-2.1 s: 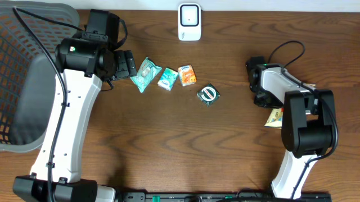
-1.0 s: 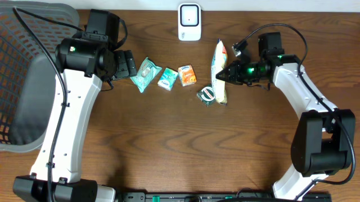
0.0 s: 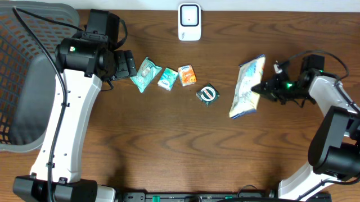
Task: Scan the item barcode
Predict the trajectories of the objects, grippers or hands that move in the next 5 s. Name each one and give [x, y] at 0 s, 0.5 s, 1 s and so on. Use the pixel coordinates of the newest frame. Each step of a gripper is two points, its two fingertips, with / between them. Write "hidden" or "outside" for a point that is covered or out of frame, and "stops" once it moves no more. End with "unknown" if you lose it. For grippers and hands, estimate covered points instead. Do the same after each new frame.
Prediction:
pale yellow snack bag: [247, 86] [250, 97] [249, 96] [230, 93] [221, 93] [217, 93] [217, 93] [214, 94] [212, 96] [215, 74] [218, 46]
dark green box with white ring: [208, 95] [208, 95] [208, 95] [202, 95] [196, 96] [192, 97] [192, 97] [189, 98] [187, 99] stops
orange tissue pack: [187, 75] [187, 75] [187, 75] [187, 75] [185, 75] [183, 75] [183, 75] [181, 75] stops
robot's right gripper: [254, 90]/[255, 91] [269, 97]/[279, 103] [263, 98]/[272, 103] [241, 89]/[247, 93] [224, 86]/[230, 90] [227, 78]/[244, 82] [219, 74]/[237, 77] [214, 82]/[226, 84] [215, 88]/[215, 88] [228, 66]/[228, 66] [225, 39]/[225, 39]

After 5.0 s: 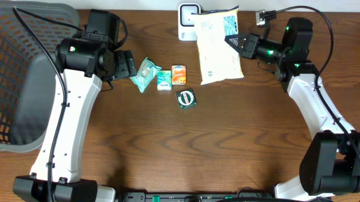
pale yellow snack bag: [218, 46] [211, 50] [209, 52] [209, 52] [225, 63] [249, 79] [258, 90] [240, 92] [236, 93] [235, 93] [232, 91]
robot's right gripper: [225, 39]/[225, 39] [219, 42]/[219, 42] [216, 43]/[216, 43] [216, 43]/[216, 43] [223, 58]/[223, 58] [255, 64]/[255, 64] [247, 75]/[247, 75] [212, 83]/[226, 80] [228, 72]/[254, 70] [229, 89]/[246, 88] [234, 89]/[234, 89]

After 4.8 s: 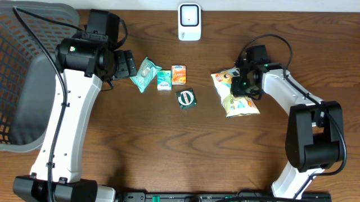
pale yellow snack bag: [235, 93] [228, 88] [219, 32] [202, 14] [193, 6] [191, 5] [206, 5] [237, 10] [320, 33] [331, 65] [331, 65]
robot's right gripper: [232, 91]/[239, 90] [228, 85]/[228, 85] [220, 30]/[220, 30] [201, 3]/[201, 3] outside outside outside outside [339, 34]/[342, 35] [348, 49]/outside [329, 44]/[329, 44]

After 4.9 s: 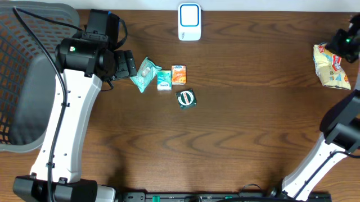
pale yellow snack bag: [331, 65] [331, 65] [334, 66] [348, 69] hidden [351, 71] stops
robot's right gripper: [331, 44]/[331, 44] [321, 56]/[321, 56] [318, 65]/[318, 65] [344, 76]/[344, 76] [311, 41]/[318, 45] [230, 61]/[245, 68] [193, 86]/[215, 84] [191, 95]/[193, 95] [184, 90]/[184, 90] [179, 86]/[179, 86] [176, 93]/[176, 93]

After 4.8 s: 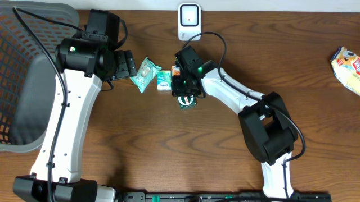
dark green box with white ring: [186, 99] [186, 99] [186, 99] [186, 99] [187, 99] [193, 104] [209, 113] [228, 121] stops
robot's right gripper: [175, 92]/[175, 92] [182, 100]/[182, 100] [183, 97]/[183, 97] [178, 84]/[178, 84] [176, 89]/[176, 89] [176, 94]/[176, 94] [199, 111]/[199, 111] [217, 117]/[217, 117] [230, 109]/[230, 109] [240, 130]/[240, 130] [240, 133]/[242, 133]

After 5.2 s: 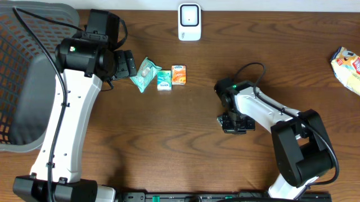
dark green box with white ring: [229, 121] [216, 107] [205, 103] [205, 103] [205, 103] [205, 103] [205, 103] hidden [220, 100] [220, 100] [224, 103]
robot's right gripper: [239, 133]/[239, 133] [225, 106]/[225, 106] [216, 92]/[221, 94] [202, 95]/[221, 97] [201, 100]/[210, 99] [200, 93]/[203, 93] [188, 103]/[188, 103] [207, 111]/[207, 111] [221, 100]/[221, 100] [206, 87]/[206, 87] [211, 102]/[211, 102]

